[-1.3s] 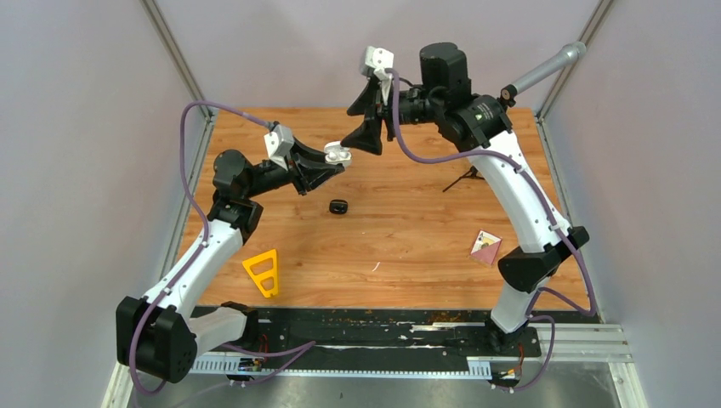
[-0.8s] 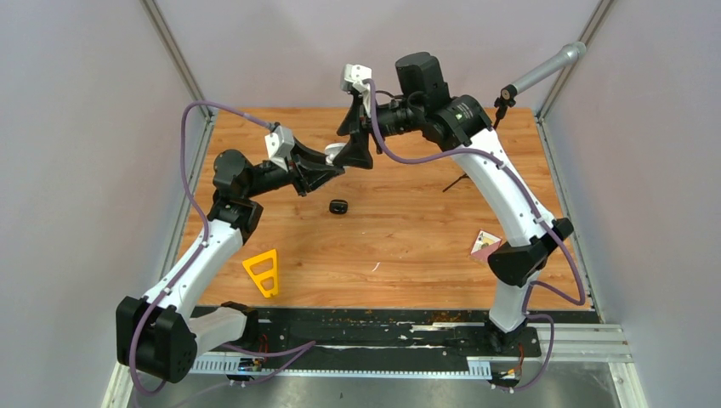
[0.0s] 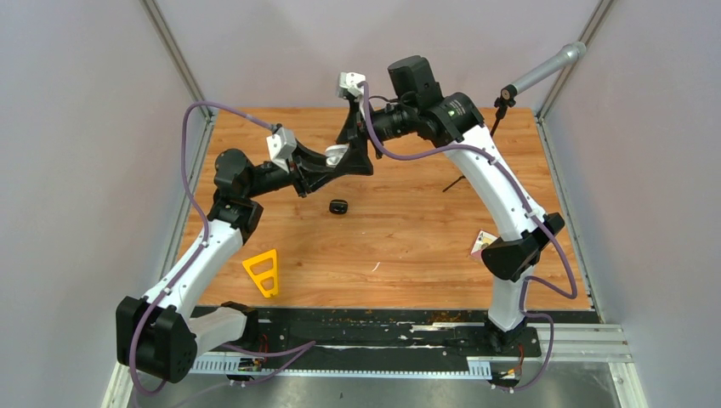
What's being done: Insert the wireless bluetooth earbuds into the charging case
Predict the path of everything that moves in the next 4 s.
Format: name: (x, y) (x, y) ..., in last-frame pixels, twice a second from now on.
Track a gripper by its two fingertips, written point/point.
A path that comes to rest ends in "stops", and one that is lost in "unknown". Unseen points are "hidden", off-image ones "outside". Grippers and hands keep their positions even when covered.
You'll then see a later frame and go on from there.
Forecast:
white charging case: (337, 154) (338, 158) (341, 199) (350, 224) (368, 225) (374, 209) stops
robot's left gripper: (342, 163)/(344, 170) (340, 160)/(343, 166) (340, 206)/(342, 211) (341, 234)/(344, 236) (366, 227)/(370, 227) (371, 215)/(378, 214) (356, 217)/(374, 218) (318, 141)/(345, 153) (292, 140)/(322, 152)
robot's right gripper: (335, 171)/(336, 144) (337, 176)/(339, 146) (390, 154)/(403, 128) (393, 162)/(407, 136) (398, 168)/(413, 141) (399, 169)/(413, 142) (398, 167)/(412, 140) (403, 162)/(430, 138) (424, 130)/(461, 116)

